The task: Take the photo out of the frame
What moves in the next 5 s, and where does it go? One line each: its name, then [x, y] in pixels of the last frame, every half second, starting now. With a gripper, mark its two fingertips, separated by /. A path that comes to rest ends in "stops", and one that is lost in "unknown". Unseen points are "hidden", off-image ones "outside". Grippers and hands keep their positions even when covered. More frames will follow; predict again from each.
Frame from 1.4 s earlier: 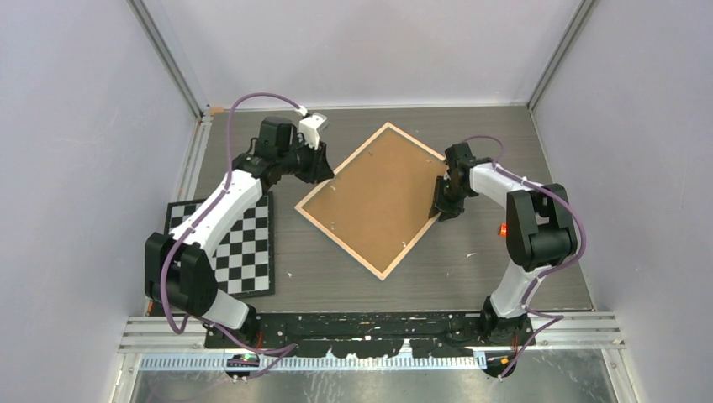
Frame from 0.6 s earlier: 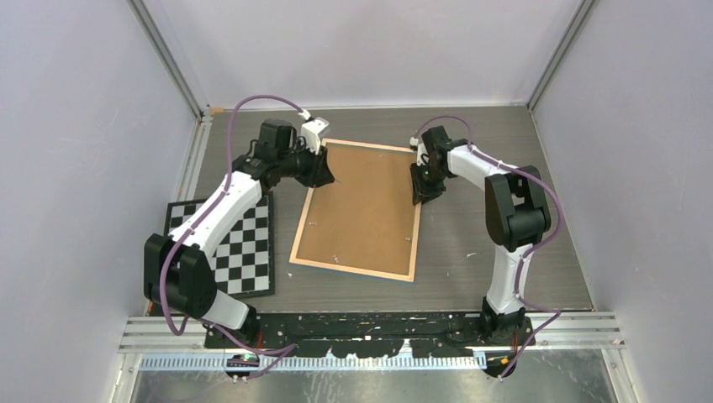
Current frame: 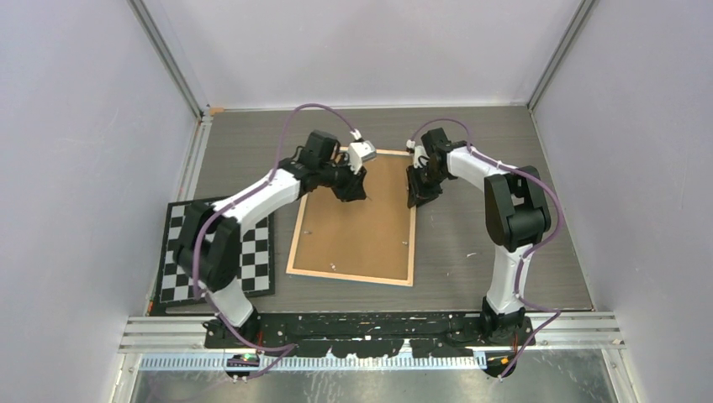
robot's left gripper: [362, 191]/[364, 195] [388, 170]/[391, 174] [402, 177]/[404, 181] [403, 182]/[405, 186] [404, 185]/[405, 190] [403, 189]/[404, 194] [397, 183]/[398, 188] [388, 191]/[389, 196] [402, 220]/[402, 225] [404, 231]/[403, 236] [399, 236]/[397, 241]
robot's right gripper: [410, 206]/[416, 205] [423, 177]/[431, 179] [414, 174]/[423, 179] stops

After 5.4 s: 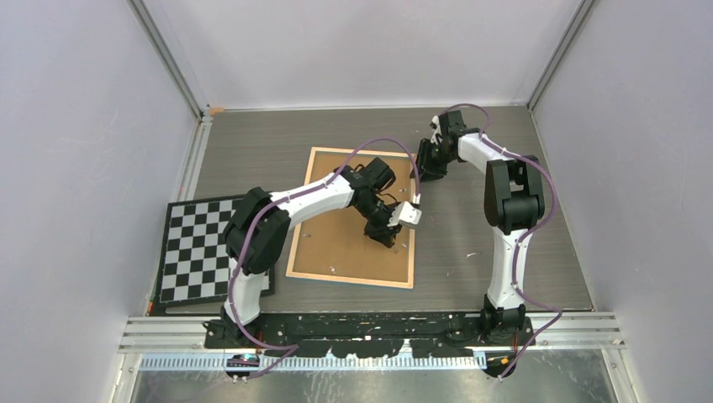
robot's left gripper: [394, 242]/[392, 246] [401, 231]/[400, 236] [402, 233]/[401, 238] [396, 239]/[394, 244] [402, 235]/[401, 240] [407, 229]/[406, 234] [404, 236]/[402, 241] [398, 242]/[394, 247] [394, 242]/[391, 247] [403, 236]/[401, 241] [401, 237]/[399, 242]

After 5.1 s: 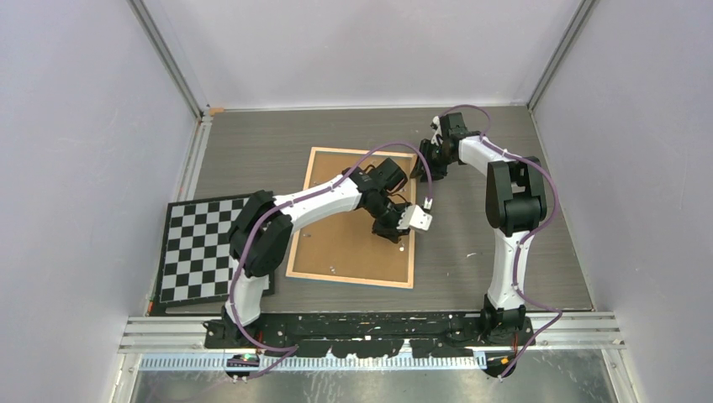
orange-handled screwdriver: hidden hidden hidden hidden [370, 187] [367, 180] [366, 175] [364, 172] [362, 177] [373, 163] [384, 149]
robot's left gripper: [401, 237]/[399, 242] [403, 241]/[401, 247] [401, 239]/[399, 244] [400, 237]/[397, 242] [383, 207]/[383, 212] [370, 174]/[372, 178] [368, 173]/[369, 176] [366, 170]/[366, 173] [367, 178]/[366, 183] [368, 182]/[367, 189] [360, 164]/[359, 193]
robot's right gripper: [411, 178]/[421, 180] [411, 178]/[421, 180] [411, 178]/[421, 181] [411, 178]/[421, 181] [404, 180]/[416, 183] [395, 178]/[402, 172] [374, 193]/[379, 186] [368, 189]/[369, 188] [370, 195]/[370, 194] [371, 195]/[372, 194] [374, 178]/[374, 177]

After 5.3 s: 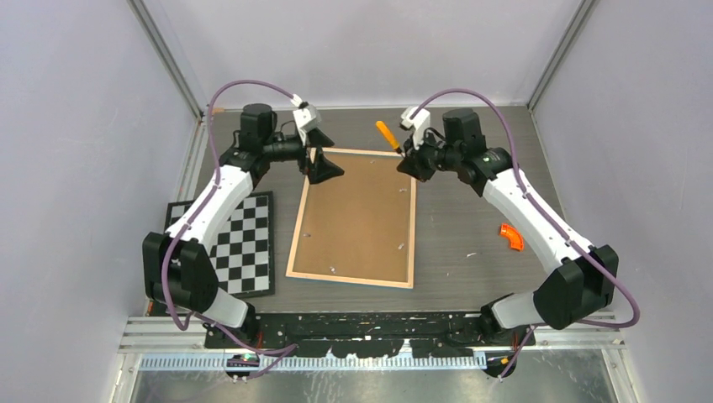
blue wooden picture frame: [356, 216] [356, 216] [356, 216] [356, 216] [356, 216] [356, 216] [362, 205] [370, 191] [369, 183] stops
orange-handled screwdriver: [391, 139] [470, 214] [483, 242] [490, 259] stops
robot's left gripper: [334, 145]/[344, 171] [312, 152]/[330, 173] [307, 167]/[326, 184] [300, 185]/[318, 205] [304, 228]/[308, 256] [313, 265]/[309, 286] [321, 270]/[320, 275] [335, 250]/[335, 252] [340, 233]/[340, 235] stops
robot's right gripper: [401, 166]/[401, 166] [484, 246]/[485, 246] [507, 284]/[508, 284] [509, 284]/[520, 279] [483, 235]/[504, 227] [450, 214]/[470, 212] [431, 212]/[448, 217] [432, 202]/[447, 214] [422, 204]/[433, 223] [407, 200]/[413, 217] [402, 206]/[406, 218]

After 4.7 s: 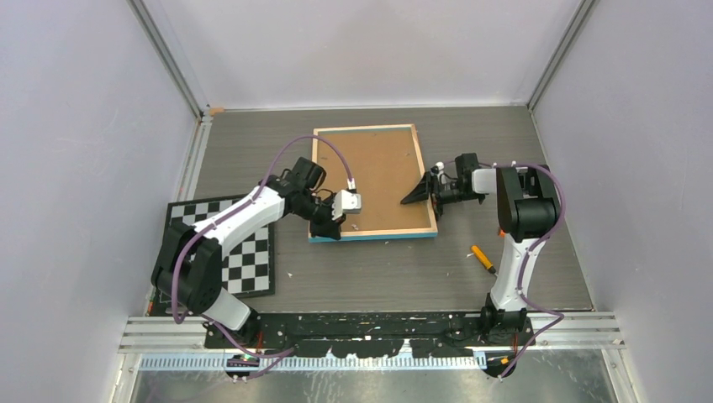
blue wooden picture frame: [370, 183] [369, 177] [377, 173] [399, 151] [422, 120] [394, 134] [370, 158] [361, 175] [364, 187] [365, 194] [364, 196]
robot's left gripper: [340, 234]/[340, 236] [340, 230]/[340, 232] [338, 218]/[341, 233] [309, 156]/[324, 170] [285, 143]/[302, 148] [272, 134]/[291, 141] [226, 128]/[248, 131] [233, 146]/[254, 152] [240, 165]/[259, 171] [244, 171]/[265, 178] [291, 142]/[308, 152]
robot's right gripper: [402, 202]/[407, 216] [404, 206]/[405, 210] [409, 202]/[412, 206] [429, 185]/[433, 187] [452, 157]/[458, 156] [424, 160]/[429, 154] [411, 176]/[413, 169] [419, 207]/[420, 200] [412, 228]/[413, 221] [407, 257]/[406, 226] [425, 267]/[433, 236]

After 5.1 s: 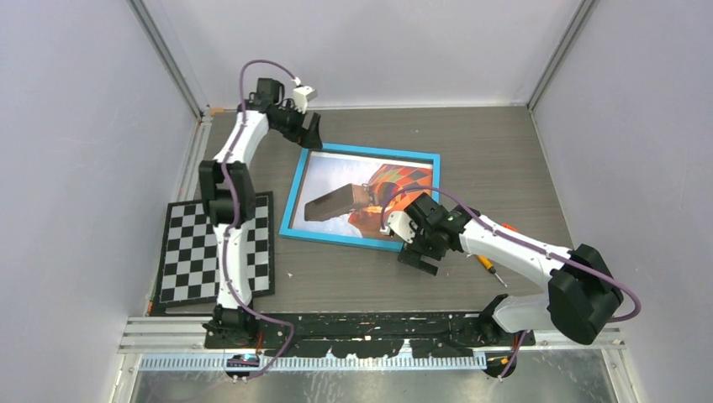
blue wooden picture frame: [363, 197] [366, 199] [369, 200] [370, 208] [371, 213] [372, 215] [371, 221] [369, 227] [369, 226] [371, 223] [372, 220]
robot's left gripper: [304, 136]/[322, 146] [318, 142]/[336, 151] [312, 159]/[325, 170] [305, 197]/[316, 207] [305, 221]/[318, 231] [297, 178]/[315, 182] [321, 201]/[335, 205] [308, 228]/[323, 229] [309, 219]/[319, 218] [313, 211]/[314, 211] [315, 205]/[316, 205]
robot's right gripper: [426, 266]/[436, 236] [421, 258]/[431, 229] [434, 246]/[446, 218] [456, 213]/[470, 187] [453, 184]/[471, 161] [438, 180]/[465, 174] [419, 198]/[441, 203] [403, 197]/[423, 202] [414, 214]/[430, 221] [425, 217]/[426, 217] [424, 209]/[427, 210]

